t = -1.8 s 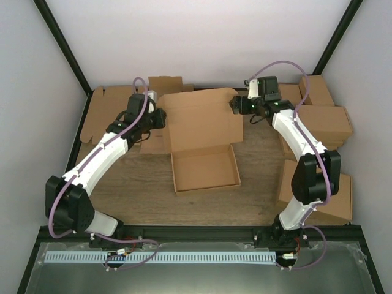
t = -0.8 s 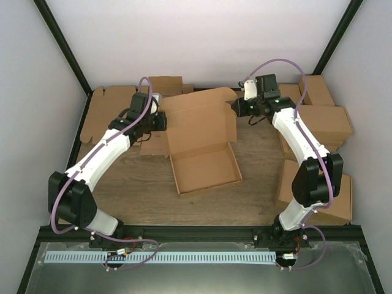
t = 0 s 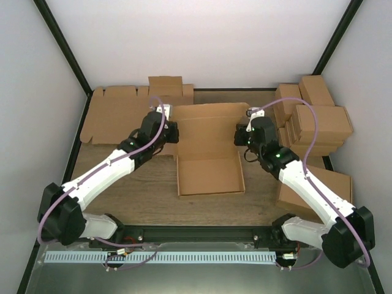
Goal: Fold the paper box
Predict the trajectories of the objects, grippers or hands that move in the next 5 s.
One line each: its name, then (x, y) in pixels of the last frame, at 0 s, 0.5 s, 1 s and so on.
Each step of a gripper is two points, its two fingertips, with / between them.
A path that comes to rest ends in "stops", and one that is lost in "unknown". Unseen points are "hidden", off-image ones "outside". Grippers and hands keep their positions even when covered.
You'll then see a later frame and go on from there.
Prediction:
brown cardboard box: (209, 148) (213, 152) (215, 157) (210, 161) (207, 161) (212, 162) (212, 162) (210, 163) (209, 162) (216, 158) (217, 147)
robot's left gripper: (176, 124)/(177, 124) (176, 129)/(179, 129) (184, 143)/(186, 143) (169, 150)/(189, 150) (165, 139)/(184, 143) (170, 157)/(187, 161) (171, 162)/(185, 164) (174, 156)/(175, 156) (172, 154)/(173, 154) (181, 150)/(181, 150) (183, 124)/(184, 124)
robot's right gripper: (237, 126)/(238, 126) (238, 133)/(239, 133) (242, 148)/(244, 148) (240, 154)/(243, 154) (236, 160)/(240, 160) (233, 154)/(241, 153) (234, 147)/(251, 145) (242, 133)/(263, 129) (240, 137)/(250, 134) (249, 138)/(250, 138) (253, 124)/(253, 124)

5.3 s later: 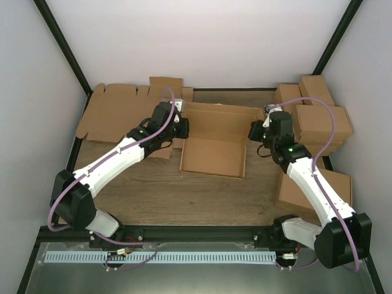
brown cardboard box: (216, 138) (214, 145) (214, 148) (213, 148) (213, 147) (213, 147) (213, 148) (213, 149) stops
robot's left gripper: (188, 123)/(188, 123) (185, 130)/(185, 130) (184, 134)/(184, 134) (171, 145)/(190, 148) (163, 128)/(185, 133) (196, 115)/(211, 131) (204, 125)/(208, 134) (205, 139)/(205, 139) (210, 145)/(210, 146) (210, 157)/(210, 159) (210, 153)/(217, 170)
robot's right gripper: (252, 124)/(252, 124) (247, 129)/(248, 129) (248, 132)/(248, 132) (248, 135)/(248, 135) (245, 138)/(245, 139) (244, 143)/(245, 143) (243, 144)/(244, 144) (238, 151)/(247, 151) (236, 151)/(254, 152) (243, 135)/(264, 140) (235, 146)/(250, 151)

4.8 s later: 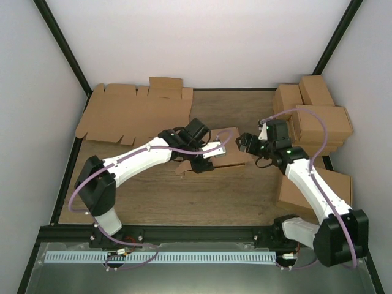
robot's left gripper: (209, 157)/(213, 169) (194, 131)/(211, 144) (173, 171)/(188, 162) (182, 162)/(191, 154) (187, 164)/(195, 156) (188, 163)/(195, 154) (185, 166)/(193, 158) (178, 166)/(186, 162) (180, 168)/(185, 165) (181, 168)/(185, 167) (173, 164)/(185, 163)
robot's right gripper: (237, 140)/(253, 145) (235, 144)/(250, 149) (235, 146)/(250, 151) (235, 145)/(250, 151) (233, 146)/(246, 151) (232, 147)/(243, 152) (233, 149)/(243, 153) (237, 154)/(248, 158) (240, 156)/(249, 160) (239, 160)/(245, 162) (239, 157)/(253, 162)

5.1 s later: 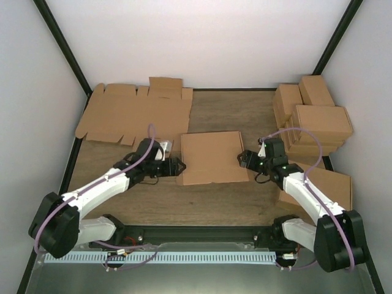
robot's left gripper: (173, 168)/(186, 167) (178, 183)/(188, 180) (178, 173)/(188, 169) (182, 168)/(194, 164) (185, 168)/(193, 165) (184, 158)/(192, 154) (182, 157)/(190, 150) (180, 161)/(187, 149) (176, 152)/(185, 137) (170, 142)/(184, 129) (161, 136)/(178, 130)
robot's right gripper: (238, 156)/(253, 162) (237, 165)/(249, 170) (237, 165)/(255, 172) (235, 158)/(248, 163) (236, 158)/(247, 163) (238, 149)/(251, 153) (240, 139)/(255, 147) (243, 142)/(253, 157) (241, 141)/(253, 157) (245, 135)/(261, 148) (246, 131)/(265, 138)

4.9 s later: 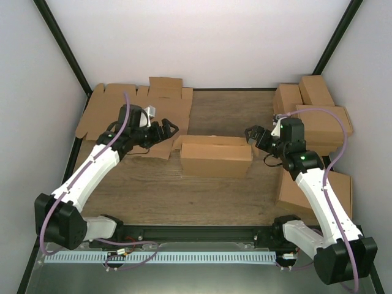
brown cardboard box: (216, 156) (216, 156) (216, 156) (216, 156) (216, 156) (218, 157) (219, 157) (219, 156) (218, 156) (213, 156) (208, 156)
robot's left gripper: (161, 137)/(178, 129) (161, 130)/(173, 129) (174, 140)/(183, 142) (175, 142)/(182, 144) (177, 142)/(181, 143) (182, 144)/(182, 144) (182, 144)/(183, 144) (183, 144)/(184, 144) (183, 144)/(183, 144) (178, 142)/(179, 142) (173, 141)/(173, 141)
robot's right gripper: (246, 131)/(265, 139) (249, 130)/(270, 134) (254, 139)/(264, 140) (252, 145)/(260, 146) (253, 147)/(258, 148) (255, 148)/(256, 148) (254, 148)/(255, 148) (254, 146)/(254, 146) (253, 145)/(253, 145) (249, 147)/(249, 147) (242, 149)/(242, 149)

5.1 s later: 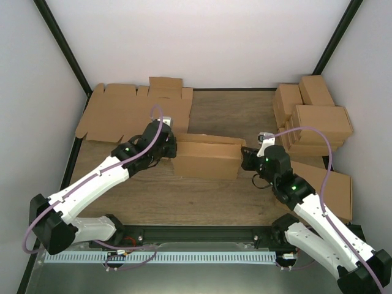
robot's left gripper: (173, 141)/(173, 141) (173, 142)/(173, 142) (172, 143)/(173, 143) (171, 145)/(172, 145) (172, 149)/(173, 150) (164, 152)/(179, 153) (168, 142)/(180, 138) (174, 148)/(178, 147) (173, 148)/(178, 146) (172, 141)/(173, 140) (179, 148)/(180, 148)
robot's right gripper: (242, 149)/(242, 149) (242, 149)/(242, 149) (241, 149)/(242, 149) (241, 150)/(241, 150) (237, 151)/(245, 151) (234, 145)/(251, 144) (238, 135)/(249, 137) (243, 146)/(245, 146) (243, 148)/(247, 149) (242, 134)/(244, 134) (237, 147)/(237, 147)

